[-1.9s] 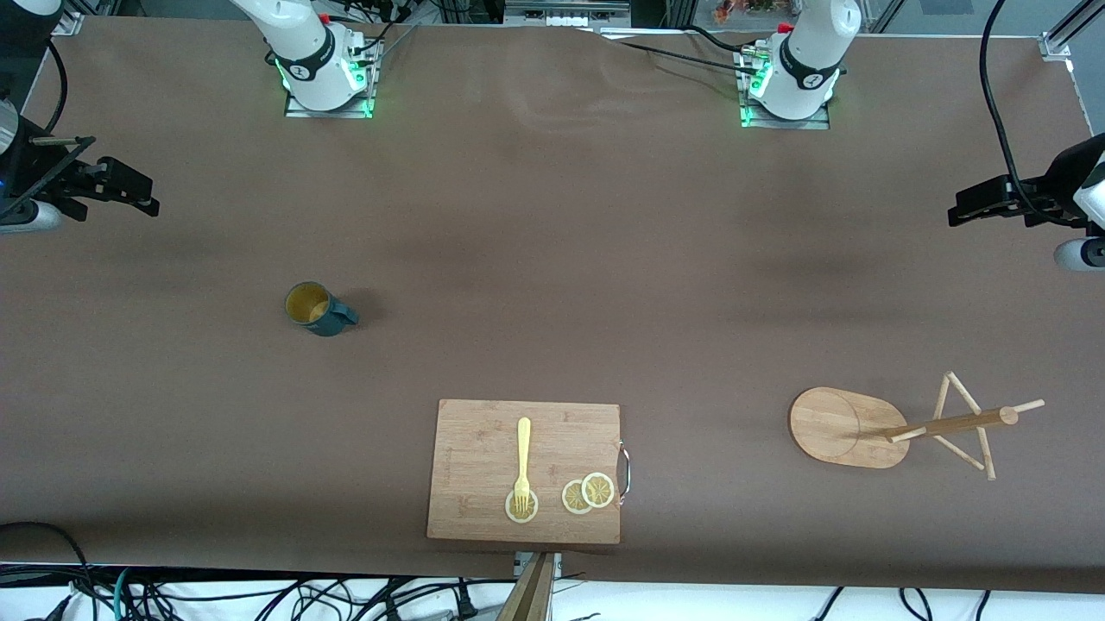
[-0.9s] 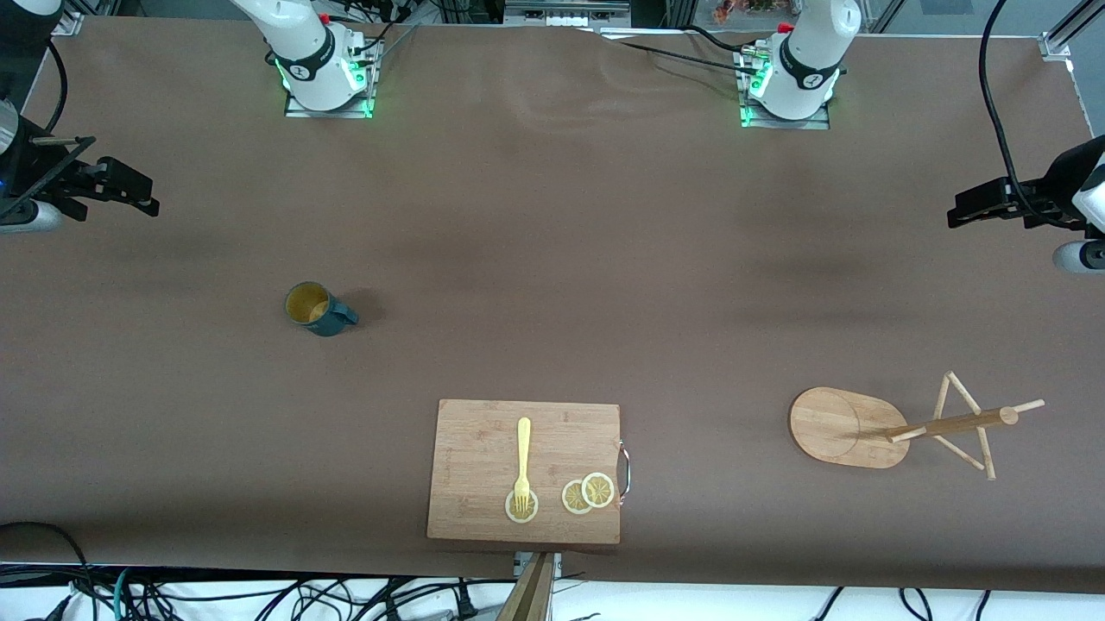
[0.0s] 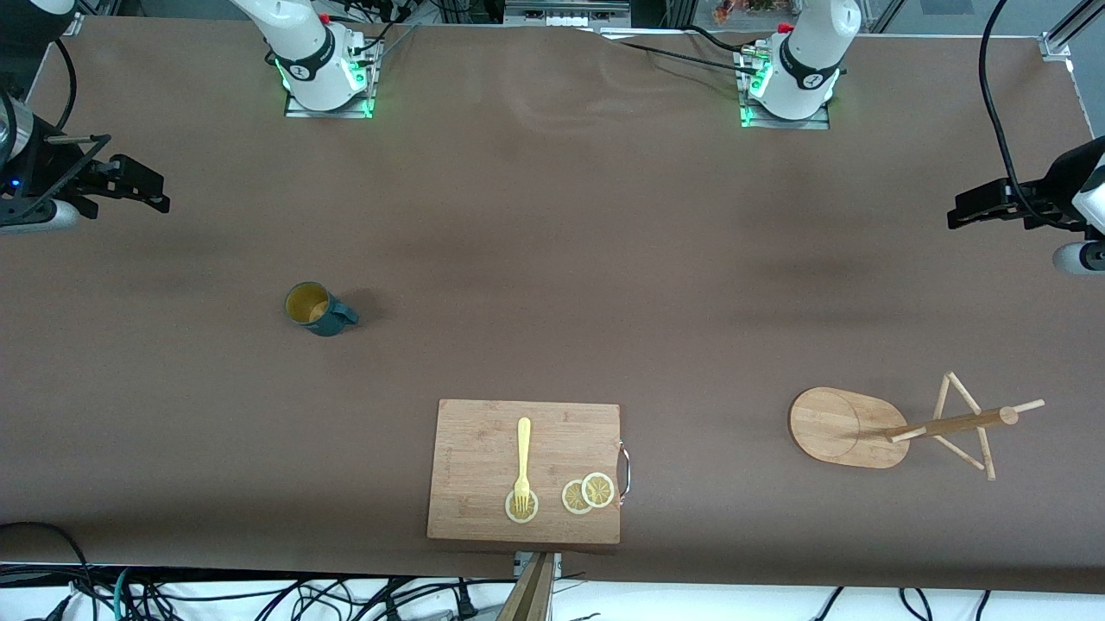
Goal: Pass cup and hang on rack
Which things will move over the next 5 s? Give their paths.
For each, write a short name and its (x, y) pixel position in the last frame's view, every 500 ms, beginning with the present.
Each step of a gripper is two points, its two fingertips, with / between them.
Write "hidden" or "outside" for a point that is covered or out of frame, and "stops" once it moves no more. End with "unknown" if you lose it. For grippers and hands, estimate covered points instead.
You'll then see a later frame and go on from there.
teal mug with yellow interior: (318, 309) (318, 309) (318, 309) (318, 309) (318, 309) (320, 310) (327, 309) (337, 308) (415, 295) (487, 287) (535, 284)
robot's right gripper: (98, 212)/(164, 207) (121, 237)/(184, 232) (199, 278)/(254, 275) (243, 298)/(292, 299) (267, 306)/(312, 309) (288, 310)/(304, 311) (294, 310)/(296, 310) (292, 309)/(294, 309) (379, 293)/(381, 293) (499, 271)/(501, 271) (566, 274)/(568, 274)

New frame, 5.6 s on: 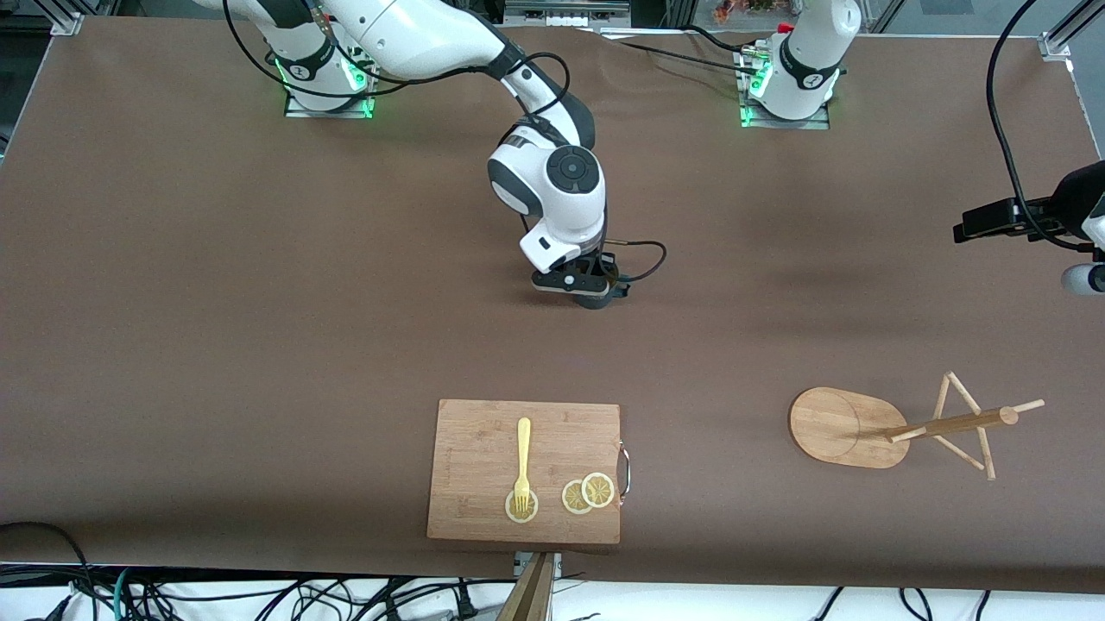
robot's left gripper: (957, 234)/(1024, 232) (938, 224)/(1002, 239) (885, 216)/(929, 256) (803, 220)/(828, 272) (737, 241)/(745, 294) (702, 249)/(708, 301) (675, 258)/(678, 305) (658, 266)/(660, 311) (642, 267)/(643, 309) (627, 263)/(629, 306) (616, 258)/(617, 300)
robot's right gripper: (569, 278)/(582, 279) (551, 276)/(597, 281) (469, 254)/(524, 261) (298, 242)/(366, 241) (170, 257)/(237, 244) (129, 234)/(195, 222) (103, 230)/(171, 221) (89, 227)/(156, 221) stops

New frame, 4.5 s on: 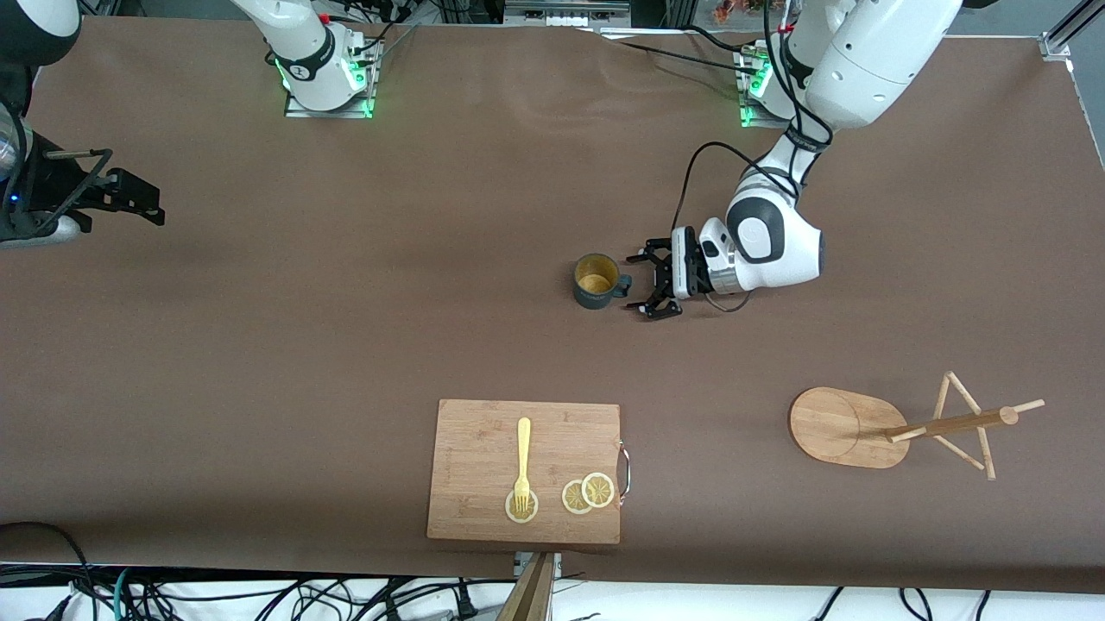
teal mug with yellow interior: (597, 281) (596, 280) (594, 279) (605, 288) (632, 304) (720, 269) (806, 260) (859, 274) (885, 300) (906, 327) (922, 345)
robot's left gripper: (627, 263)/(629, 306) (616, 258)/(617, 300) (610, 272)/(610, 288) (618, 287)/(619, 297) (646, 287)/(649, 297) (737, 244)/(740, 255) (829, 228)/(830, 236) (872, 243)/(871, 248) (900, 263)/(895, 266) (917, 293)/(909, 295) (933, 312)/(923, 315)

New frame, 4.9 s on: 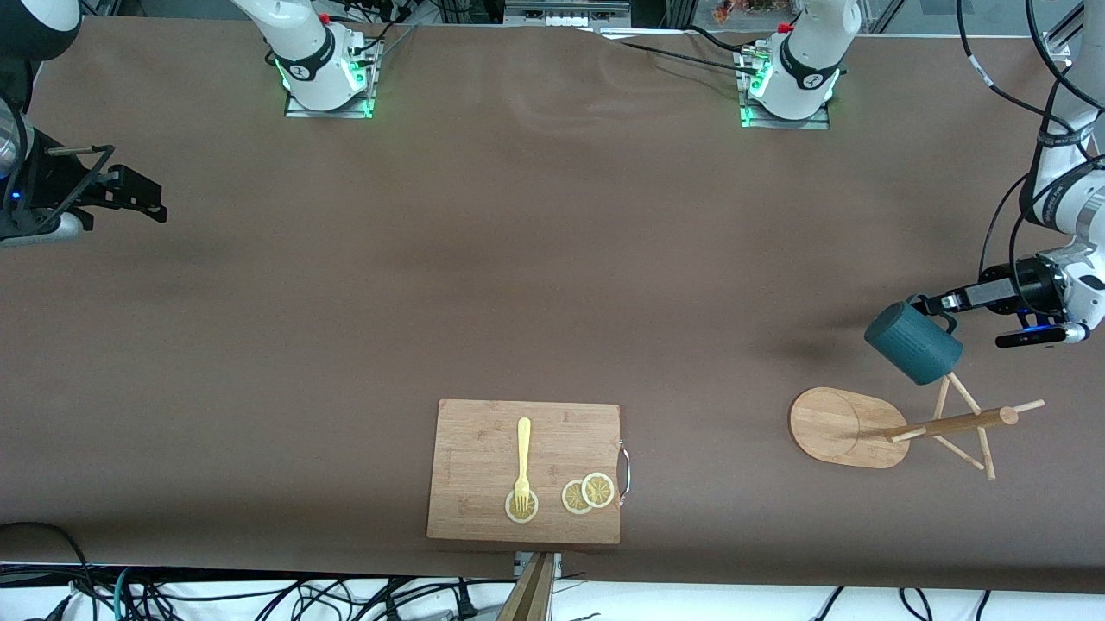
teal mug with yellow interior: (915, 342) (939, 355) (944, 363) (950, 371) (946, 376) (942, 381) stops
robot's left gripper: (924, 308)/(915, 310) (946, 320)/(936, 323) (961, 329)/(950, 332) (956, 336)/(944, 339) (949, 343)/(937, 345) (945, 344)/(934, 345) (951, 343)/(913, 349) (942, 306)/(909, 315) (922, 260)/(920, 270) (930, 255)/(958, 267) (928, 264)/(980, 277)

